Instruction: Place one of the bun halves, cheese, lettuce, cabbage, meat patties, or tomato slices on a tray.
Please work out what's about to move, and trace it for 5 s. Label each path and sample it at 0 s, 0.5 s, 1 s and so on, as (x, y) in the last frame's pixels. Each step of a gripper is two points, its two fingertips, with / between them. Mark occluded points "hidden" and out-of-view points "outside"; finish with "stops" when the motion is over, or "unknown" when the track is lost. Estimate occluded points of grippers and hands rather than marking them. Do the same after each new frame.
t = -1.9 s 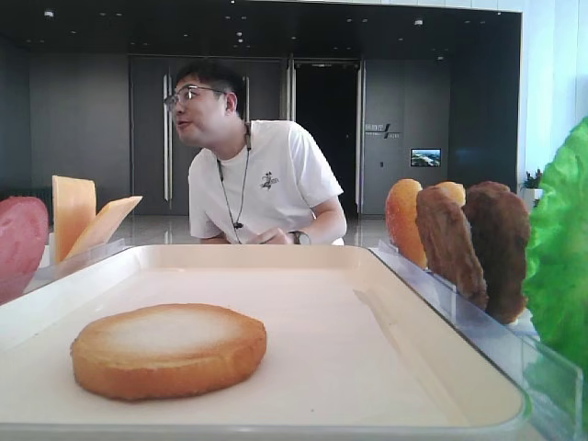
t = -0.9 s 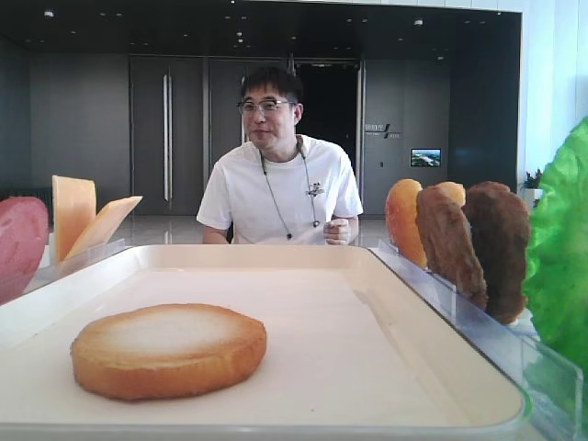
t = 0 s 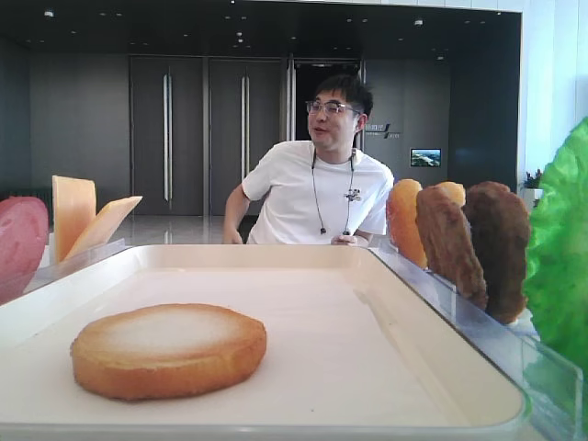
robot's right gripper: outside outside outside outside outside outside outside outside outside (549, 119)/outside (545, 154)/outside

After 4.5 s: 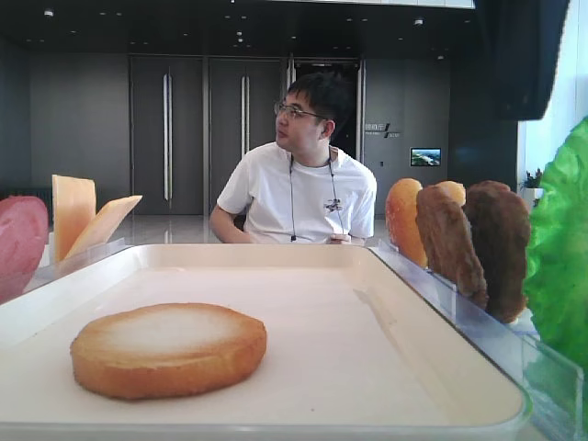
green lettuce leaf: (570, 250) (570, 250) (570, 250) (567, 248) (564, 244) (561, 241) (559, 238) (556, 189) (493, 104) (405, 26) (349, 44)
robot's right gripper: (548, 122)/outside (545, 155)/outside (547, 157)/outside outside outside outside outside outside (540, 1)/(547, 7) outside outside

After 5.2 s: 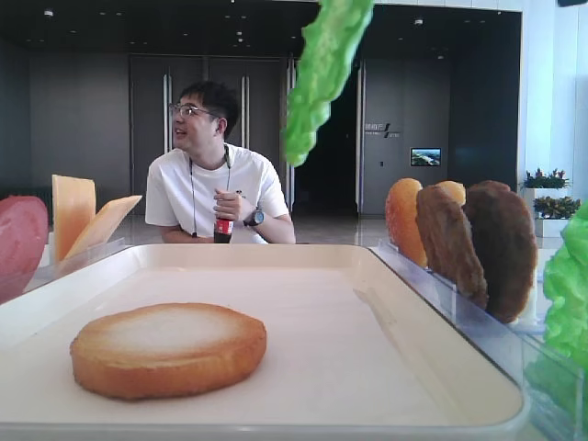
green lettuce leaf: (329, 55) (172, 92) (160, 146) (113, 154) (91, 175) (87, 222) (91, 261) (82, 255) (109, 261) (117, 270) (137, 274)
robot's right gripper: outside (216, 19)/(221, 28) (180, 66)/(185, 74) (146, 68)/(152, 77) (134, 94)/(140, 102) (128, 147)/(134, 154) (123, 178)/(129, 185) (116, 168)/(122, 176) (144, 181)/(150, 188) (149, 188)/(154, 195) (178, 196)/(183, 202)

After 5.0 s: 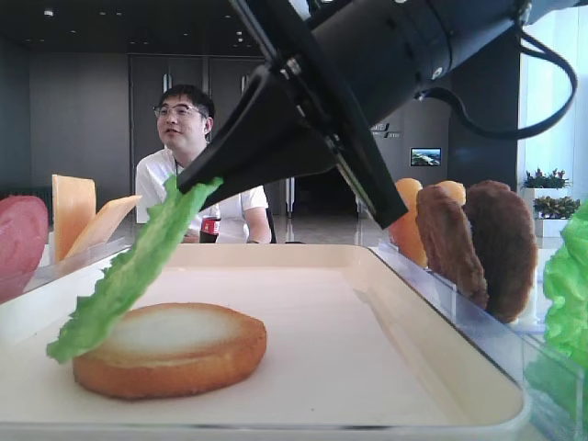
green lettuce leaf: (136, 273) (143, 281) (149, 289) (164, 309) (169, 326) stops
robot's right gripper: (175, 194)/(180, 201) (188, 209)/(194, 215) (194, 217)/(204, 227) (176, 203)/(237, 260) (211, 215)/(282, 265) (253, 156)/(323, 204) (350, 90)/(413, 120) (474, 69)/(537, 70) outside outside outside

